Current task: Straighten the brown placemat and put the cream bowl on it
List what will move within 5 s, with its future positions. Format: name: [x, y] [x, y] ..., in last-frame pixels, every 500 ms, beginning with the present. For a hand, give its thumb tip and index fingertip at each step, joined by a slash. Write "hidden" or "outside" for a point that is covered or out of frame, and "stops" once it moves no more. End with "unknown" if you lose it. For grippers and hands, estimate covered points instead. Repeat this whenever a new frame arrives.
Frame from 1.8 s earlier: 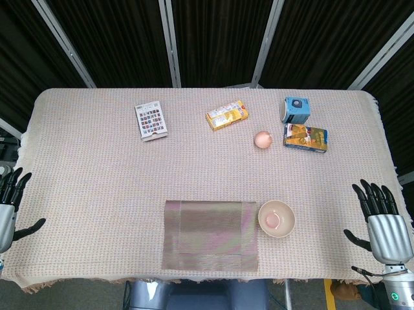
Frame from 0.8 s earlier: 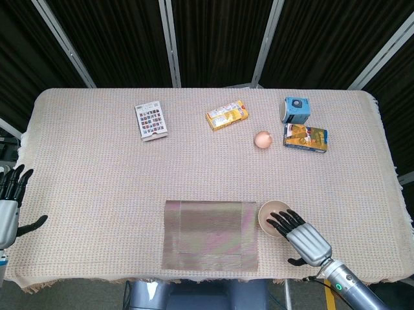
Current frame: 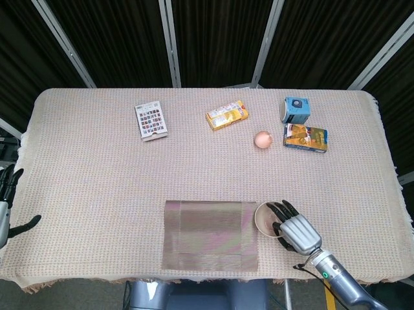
cream bowl: [272, 220] [271, 189] [287, 162] [304, 161] [321, 179] [314, 174] stops
left robot hand: [40, 216]/[23, 169] [39, 215]/[21, 168] [37, 214]/[18, 168] [38, 215]/[19, 168] [43, 216]/[27, 169] [98, 228]/[111, 186] [131, 248]/[149, 223] [154, 262]/[175, 249] [159, 266]/[180, 257] [163, 268]/[184, 260] [166, 269]/[186, 261]
right robot hand: [279, 237]/[275, 228] [280, 205]/[277, 195] [295, 177]/[294, 167] [311, 177]/[309, 162] [316, 196]/[315, 152] [332, 221]/[339, 174] [341, 225]/[350, 178] [347, 227]/[357, 181] stops

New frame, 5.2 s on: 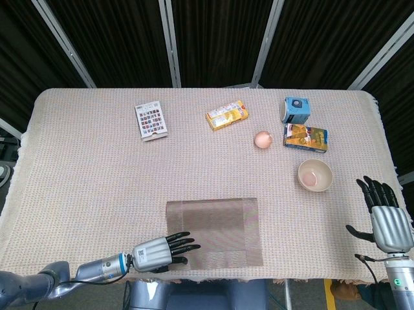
brown placemat: [214, 234] [214, 234] [214, 234] [213, 234] [213, 232] [210, 223] [188, 195] stops
left robot hand: [168, 269]/[187, 262] [170, 271]/[188, 264] [169, 267]/[187, 260] [176, 260]/[186, 256] [183, 240]/[190, 239] [182, 175]/[188, 169] [127, 148]/[132, 139] [109, 163]/[105, 120] [72, 187]/[61, 140] [58, 194]/[41, 147] [60, 194]/[45, 147]
right robot hand: [347, 226]/[357, 180] [346, 226]/[356, 180] [345, 226]/[356, 180] [346, 226]/[357, 179] [345, 225]/[357, 179] [345, 225]/[357, 178] [342, 226]/[352, 180] [324, 232]/[325, 186] [281, 237]/[261, 198] [265, 235]/[246, 209] [254, 233]/[235, 213]

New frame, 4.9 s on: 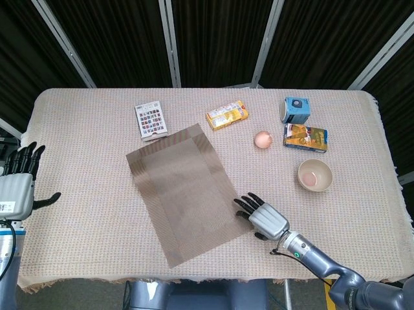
brown placemat: [189, 193] [189, 193] [188, 193] [188, 198] [206, 210] [221, 194] [224, 187] stops
left robot hand: [60, 194]/[45, 147] [60, 194]/[45, 147] [60, 194]/[45, 147] [60, 194]/[45, 147] [62, 195]/[47, 147] [61, 195]/[47, 147] [63, 197]/[51, 150] [87, 197]/[87, 153] [130, 198]/[146, 167] [146, 203]/[162, 180] [150, 201]/[166, 180]
right robot hand: [255, 234]/[236, 214] [250, 232]/[232, 211] [244, 230]/[226, 211] [237, 225]/[234, 220] [261, 226]/[254, 220] [268, 192]/[260, 186] [272, 171]/[250, 152] [304, 183]/[292, 147] [328, 225]/[336, 178] [325, 233]/[332, 187] [327, 231]/[334, 185]

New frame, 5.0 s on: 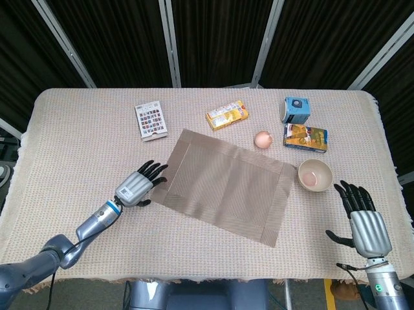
brown placemat: [224, 187] [225, 187] [225, 188] [224, 188] [218, 194] [201, 207] [193, 212] [190, 214] stops
left robot hand: [150, 201]/[166, 180] [155, 199]/[170, 183] [158, 198]/[171, 186] [163, 195]/[169, 191] [157, 208]/[161, 206] [146, 235]/[150, 232] [139, 242]/[143, 239] [124, 233]/[131, 209] [93, 201]/[94, 155] [76, 189]/[67, 142] [74, 189]/[63, 141]
right robot hand: [327, 231]/[334, 185] [327, 230]/[336, 184] [327, 230]/[336, 183] [327, 230]/[336, 183] [326, 230]/[336, 183] [325, 232]/[335, 184] [325, 232]/[335, 185] [327, 228]/[335, 182] [325, 219]/[327, 175] [315, 211]/[314, 179] [310, 193]/[311, 185]

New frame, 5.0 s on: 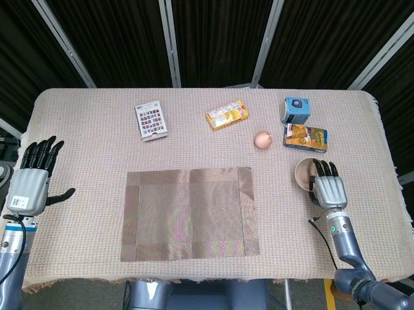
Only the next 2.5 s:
cream bowl: [312, 174] [290, 167] [233, 183] [201, 206] [195, 203] [201, 205]
left robot hand: [74, 189]/[63, 141] [74, 189]/[63, 141] [74, 190]/[61, 142] [71, 189]/[59, 141] [69, 189]/[56, 141] [62, 196]/[47, 148]
right robot hand: [310, 193]/[311, 185] [291, 186]/[292, 178] [245, 201]/[241, 193] [215, 219]/[209, 212] [219, 222]/[189, 200] [274, 205]/[252, 170]

